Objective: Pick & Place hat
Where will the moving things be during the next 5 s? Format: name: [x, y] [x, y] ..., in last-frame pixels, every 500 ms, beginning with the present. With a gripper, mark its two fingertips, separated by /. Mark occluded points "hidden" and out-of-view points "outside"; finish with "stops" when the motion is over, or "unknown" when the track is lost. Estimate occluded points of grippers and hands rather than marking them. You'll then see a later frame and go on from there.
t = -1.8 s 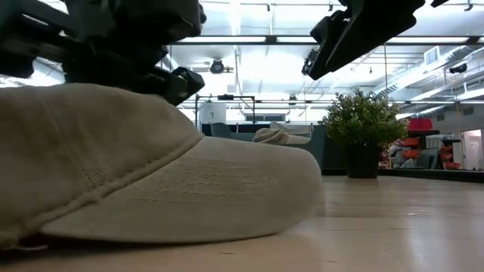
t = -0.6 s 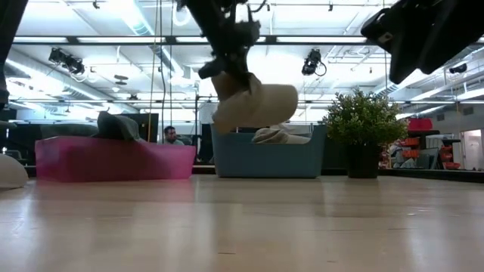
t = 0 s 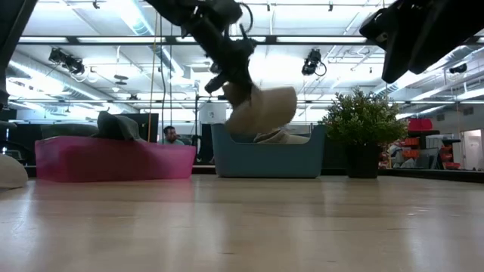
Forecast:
beige baseball cap: [261, 110] [265, 138] stops
beige baseball cap: [6, 172] [6, 172] [6, 172] [6, 172] [6, 172] [6, 172] [11, 164] [36, 127] [62, 90] [148, 89] [197, 93]
robot's left gripper: [253, 88]/[253, 89] [258, 129]/[257, 130] [258, 130]/[254, 137] [249, 78]/[250, 85] [164, 51]/[154, 41] [70, 70]/[47, 65] outside outside [41, 85]/[40, 85] [167, 60]/[167, 61] [236, 50]/[236, 51]
robot's right gripper: [412, 71]/[388, 80] [412, 67]/[387, 77] [413, 69]/[388, 78] [412, 68]/[388, 78] [376, 57]/[358, 65] [310, 11]/[301, 21] [292, 34]/[286, 39] [289, 37]/[284, 43] [283, 45]/[279, 49] [284, 63]/[282, 68] [334, 79]/[329, 85]

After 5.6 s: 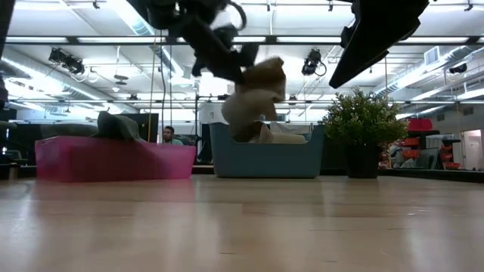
beige baseball cap: [266, 141] [268, 143] [271, 146] [271, 146] [271, 146] [271, 146] [271, 150] hidden hidden hidden hidden
beige baseball cap: [255, 97] [258, 111] [261, 124] stops
robot's left gripper: [241, 79]/[242, 79] [240, 124]/[241, 124] [238, 136]/[246, 135] [240, 99]/[250, 97] [226, 66]/[227, 66] [199, 41]/[199, 41] [194, 46]/[194, 46] [180, 44]/[181, 44] [129, 24]/[130, 24] [105, 79]/[105, 79] [115, 59]/[115, 59]
robot's right gripper: [337, 78]/[333, 85] [339, 79]/[334, 86] [345, 86]/[339, 91] [337, 86]/[333, 88] [306, 69]/[307, 69] [270, 94]/[270, 94] [271, 151]/[271, 151] [275, 122]/[275, 122] [295, 44]/[295, 44] [335, 39]/[335, 39] [378, 40]/[378, 40]

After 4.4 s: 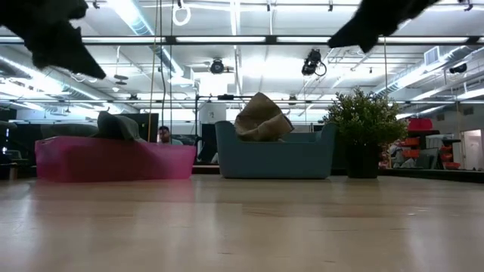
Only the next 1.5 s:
robot's left gripper: [104, 73]/[104, 73] [115, 64]/[115, 64] [110, 80]/[110, 80] [110, 61]/[109, 61]
robot's right gripper: [325, 43]/[325, 43] [373, 35]/[373, 35] [389, 46]/[389, 46] [395, 42]/[395, 42]

